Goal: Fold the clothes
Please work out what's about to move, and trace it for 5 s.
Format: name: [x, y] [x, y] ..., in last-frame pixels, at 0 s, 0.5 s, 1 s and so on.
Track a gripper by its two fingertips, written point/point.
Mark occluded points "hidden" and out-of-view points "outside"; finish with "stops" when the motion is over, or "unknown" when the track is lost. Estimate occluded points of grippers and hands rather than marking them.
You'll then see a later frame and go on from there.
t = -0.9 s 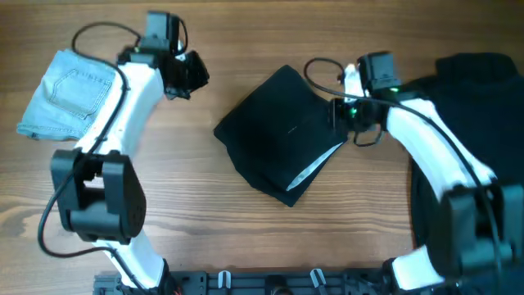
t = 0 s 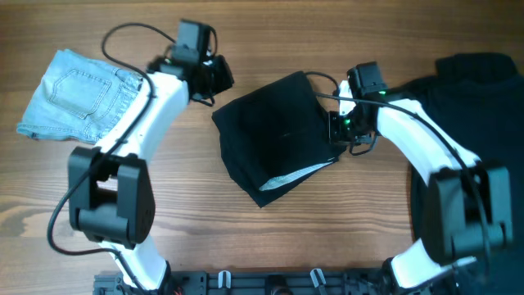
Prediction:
folded black shorts: [277, 136] [277, 136] [277, 136] [283, 133] [258, 114] [137, 57] [104, 87] [90, 99] stops
robot's left gripper: [224, 83]/[232, 80] [175, 131]/[214, 112] [221, 177]/[245, 153] [255, 149]/[270, 131] [269, 139]/[270, 139] [105, 40]/[105, 40] [64, 134]/[57, 101] [80, 100]/[80, 100] [66, 105]/[67, 102] [69, 111]/[69, 111] [147, 88]/[148, 87]
robot's right gripper: [325, 138]/[334, 139] [317, 134]/[322, 134] [314, 143]/[318, 144] [314, 143]/[318, 144] [317, 152]/[322, 152] [325, 99]/[334, 98] [325, 102]/[334, 102] [324, 98]/[333, 97] [324, 101]/[334, 101] [324, 104]/[335, 104] [326, 100]/[336, 100]

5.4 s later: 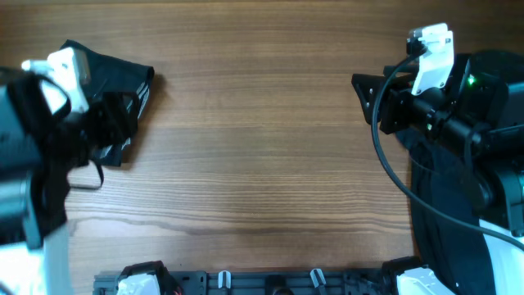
robot's left gripper: [107, 104]/[138, 98] [97, 123]/[151, 118] [96, 123]/[150, 118] [95, 124]/[150, 118] [95, 124]/[150, 118] [95, 124]/[150, 118] [95, 127]/[151, 122] [120, 136]/[170, 139] [133, 156]/[177, 156] stops
robot's right gripper: [353, 78]/[383, 70] [344, 78]/[388, 74] [350, 90]/[399, 73] [365, 145]/[416, 127] [357, 157]/[402, 144] stops

